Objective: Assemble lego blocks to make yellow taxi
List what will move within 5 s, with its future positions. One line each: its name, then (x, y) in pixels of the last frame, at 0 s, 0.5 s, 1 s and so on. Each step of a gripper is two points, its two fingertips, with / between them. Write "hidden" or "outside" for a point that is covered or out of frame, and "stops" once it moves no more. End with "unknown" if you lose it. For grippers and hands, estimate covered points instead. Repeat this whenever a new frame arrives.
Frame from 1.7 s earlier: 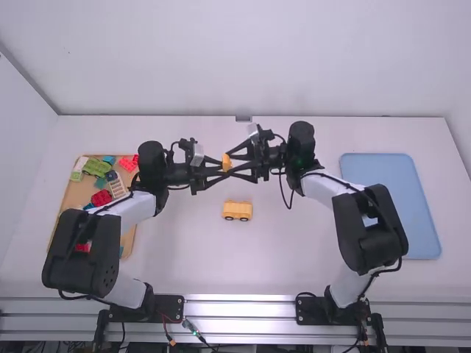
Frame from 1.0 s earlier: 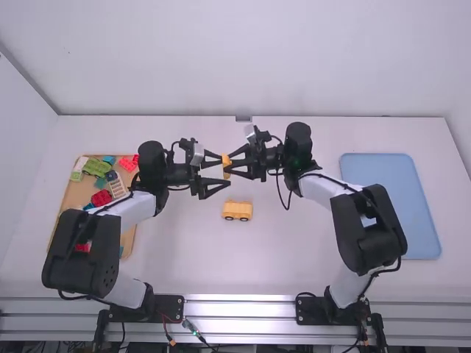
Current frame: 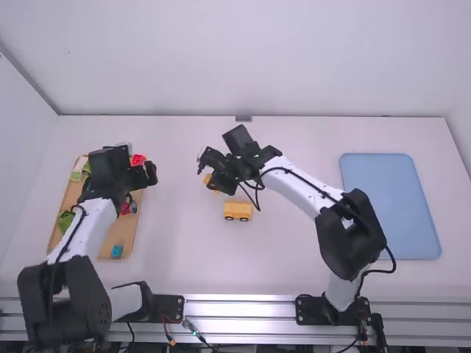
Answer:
small yellow roof brick: (213, 184) hidden hidden hidden (205, 209) (205, 209) (205, 209) (205, 209) (205, 208) (207, 206) (210, 201)
robot's left gripper: (128, 173)/(156, 167) (90, 175)/(123, 164) (92, 177)/(125, 166) (94, 180)/(126, 169) (116, 161)/(147, 166) (169, 173)/(183, 195) (203, 195)/(206, 219) (203, 199)/(205, 218) (205, 200)/(206, 217) (205, 202)/(206, 212) (206, 196)/(206, 204)
robot's right gripper: (208, 185)/(211, 178) (200, 208)/(201, 201) (201, 212)/(202, 205) (201, 213)/(202, 202) (198, 211)/(203, 185) (209, 180)/(215, 152) (235, 202)/(240, 176) (246, 212)/(249, 186) (246, 220)/(246, 192) (246, 219)/(247, 192) (249, 226)/(250, 197)

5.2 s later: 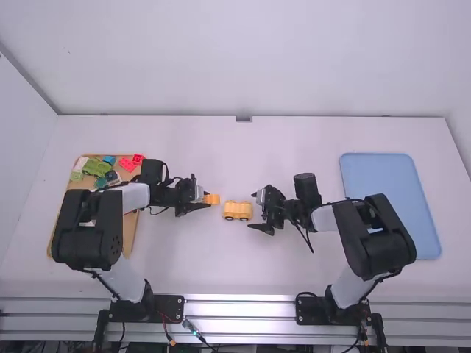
small yellow roof brick: (211, 199) (218, 201) (224, 201) (229, 202) (233, 206) (233, 207) stops
robot's left gripper: (210, 196)/(210, 205) (218, 198)/(218, 207) (225, 201)/(224, 210) (229, 199)/(229, 208) (236, 203)/(236, 211) stops
robot's right gripper: (248, 225)/(251, 196) (236, 224)/(239, 197) (235, 219)/(237, 202) stops

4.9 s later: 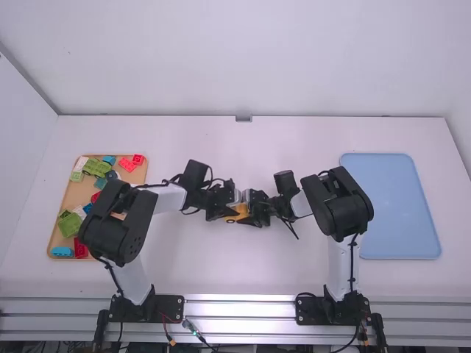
small yellow roof brick: (235, 208) (235, 209) (235, 210) (235, 209) (235, 208) (280, 185) (336, 156) (352, 180) (367, 204) hidden hidden
yellow toy car body with wheels: (238, 213) (238, 213) (235, 213) (235, 213) (235, 213) (280, 190) (336, 161) (351, 184) (366, 207) hidden hidden
robot's left gripper: (238, 206)/(238, 214) (238, 205)/(238, 213) (237, 206)/(238, 216) (236, 205)/(237, 220) (229, 196)/(231, 215) (194, 168)/(205, 195) (173, 164)/(195, 182) (170, 164)/(193, 178) (171, 167)/(194, 179) (185, 153)/(210, 166) (183, 132)/(210, 141)
robot's right gripper: (237, 220)/(237, 205) (237, 220)/(237, 205) (235, 221)/(235, 206) (235, 221)/(235, 206) (235, 221)/(235, 206) (249, 210)/(253, 197) (330, 169)/(346, 161) (363, 199)/(380, 200) (357, 206)/(385, 212) (341, 176)/(373, 178) (312, 158)/(343, 152)

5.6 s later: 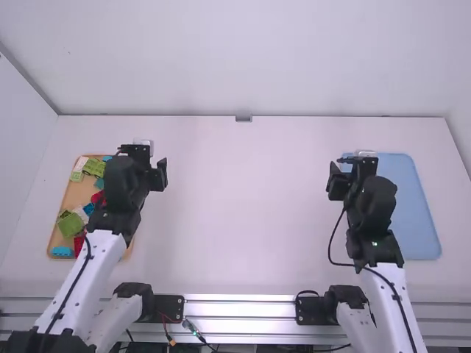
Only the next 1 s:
robot's left gripper: (146, 158)/(166, 159) (151, 191)/(159, 192) (159, 213)/(159, 213)
robot's right gripper: (332, 162)/(353, 162) (333, 194)/(341, 194) (332, 208)/(332, 208)

